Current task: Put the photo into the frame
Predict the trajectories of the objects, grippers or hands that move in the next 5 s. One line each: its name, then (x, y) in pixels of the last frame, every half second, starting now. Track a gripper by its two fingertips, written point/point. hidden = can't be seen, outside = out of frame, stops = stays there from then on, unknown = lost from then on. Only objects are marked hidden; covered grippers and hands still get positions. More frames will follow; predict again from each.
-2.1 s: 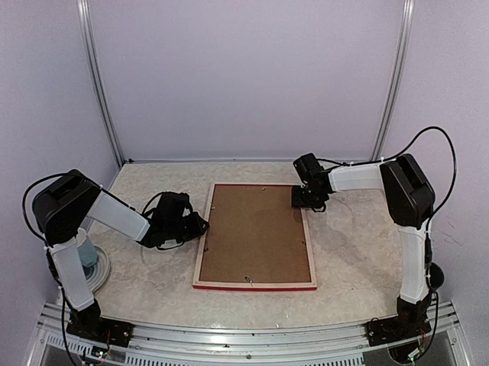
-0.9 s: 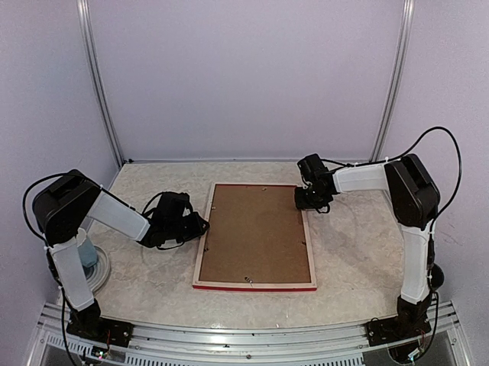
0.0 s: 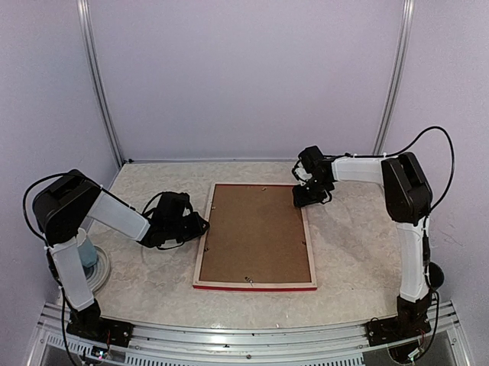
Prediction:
robot's left gripper: (203, 230)/(207, 228) (203, 230)/(207, 228) (204, 229)/(208, 227) (205, 229)/(209, 227) (205, 229)/(209, 227) (205, 229)/(209, 227) (203, 232)/(210, 229) (197, 237)/(218, 229) (200, 239)/(228, 238) (187, 269)/(219, 274) (167, 294)/(201, 304)
robot's right gripper: (296, 205)/(307, 202) (296, 205)/(305, 201) (299, 204)/(305, 201) (300, 204)/(306, 202) (298, 208)/(313, 205) (297, 195)/(314, 194) (299, 208)/(316, 207) (295, 209)/(320, 209) (300, 195)/(323, 198) (290, 169)/(311, 172) (283, 175)/(303, 177)

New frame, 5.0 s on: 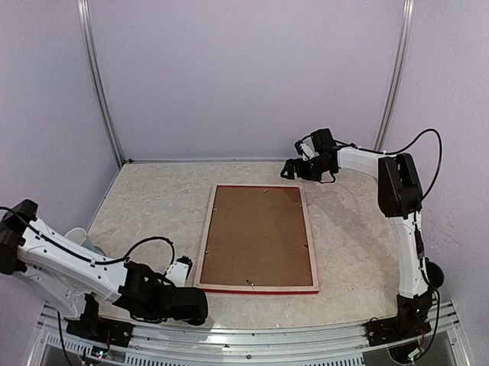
red-edged wooden picture frame: (257, 239) (257, 239) (256, 239) (245, 235) (239, 234) (240, 235) (241, 236) (241, 236) (241, 236) (246, 236) (254, 241)
robot's left gripper: (167, 294)/(201, 304) (172, 292)/(205, 300) (170, 288)/(203, 292) (161, 276)/(193, 277) (155, 270)/(186, 268) (150, 266)/(180, 263) (142, 261)/(171, 256) (138, 259)/(166, 252) (142, 257)/(171, 252) (149, 248)/(177, 243) (155, 244)/(183, 240)
robot's right gripper: (283, 175)/(303, 177) (282, 180)/(301, 180) (282, 186)/(300, 185) (289, 195)/(306, 195) (297, 208)/(315, 209) (306, 222)/(325, 223) (310, 223)/(331, 224) (297, 204)/(317, 206) (294, 214)/(312, 216) (303, 232)/(321, 233) (311, 251)/(332, 252)

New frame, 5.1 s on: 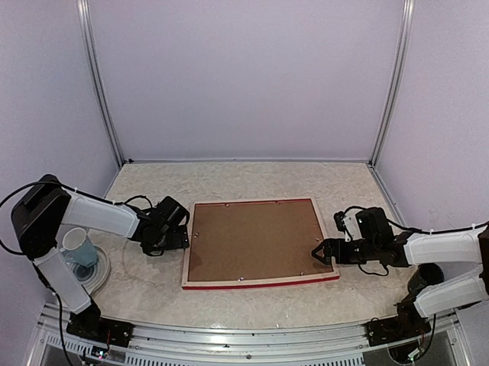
robot's left gripper: (155, 243)/(183, 239) (168, 226)/(195, 220) (174, 235)/(199, 231) (177, 234)/(200, 229) (176, 235)/(198, 232) (178, 235)/(198, 233) (181, 234)/(197, 232) (187, 234)/(196, 233) (187, 234)/(194, 233) (187, 234)/(192, 234) (182, 236)/(194, 235)

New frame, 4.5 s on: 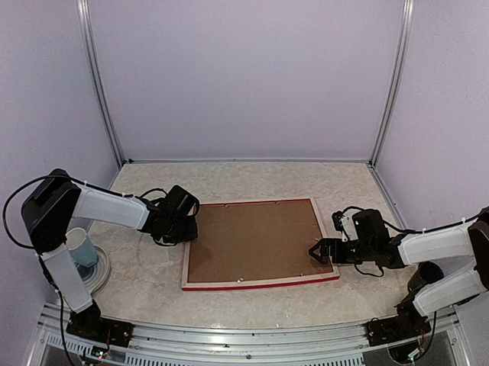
robot's left gripper: (186, 235)/(192, 234) (182, 236)/(194, 235) (186, 236)/(195, 235) (187, 236)/(193, 235) (187, 236)/(192, 235) (181, 236)/(199, 234) (174, 229)/(200, 224) (179, 223)/(201, 219) (186, 224)/(206, 222) (191, 236)/(209, 233) (194, 237)/(212, 231)
robot's right gripper: (310, 252)/(331, 252) (309, 252)/(331, 252) (309, 250)/(330, 251) (308, 250)/(330, 251) (308, 250)/(330, 250) (309, 249)/(332, 249) (310, 241)/(333, 241) (312, 232)/(337, 232) (312, 233)/(333, 231) stops

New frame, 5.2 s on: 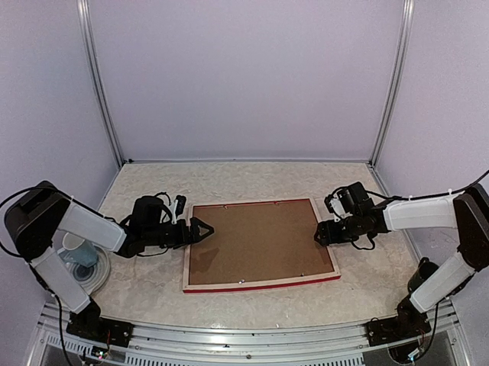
robot's right gripper: (316, 237)/(335, 235) (317, 237)/(333, 235) (319, 237)/(330, 235) (319, 237)/(329, 236) (320, 236)/(328, 235) (319, 236)/(330, 235) (320, 238)/(331, 237) (318, 242)/(333, 243) (316, 243)/(330, 245) (316, 245)/(327, 246) (319, 244)/(326, 245)

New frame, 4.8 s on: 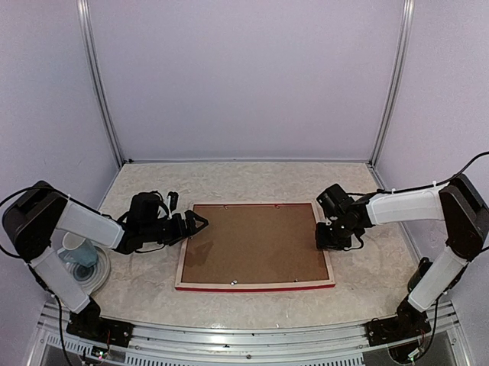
red-edged wooden picture frame: (254, 246) (254, 246) (254, 246) (247, 240) stops
robot's right gripper: (318, 244)/(327, 245) (318, 243)/(328, 245) (312, 232)/(324, 234) (302, 218)/(313, 219) (306, 219)/(319, 220) (309, 229)/(322, 229) (308, 229)/(320, 230) (307, 229)/(318, 230) (312, 231)/(323, 230) (309, 219)/(321, 218) (309, 233)/(322, 231)

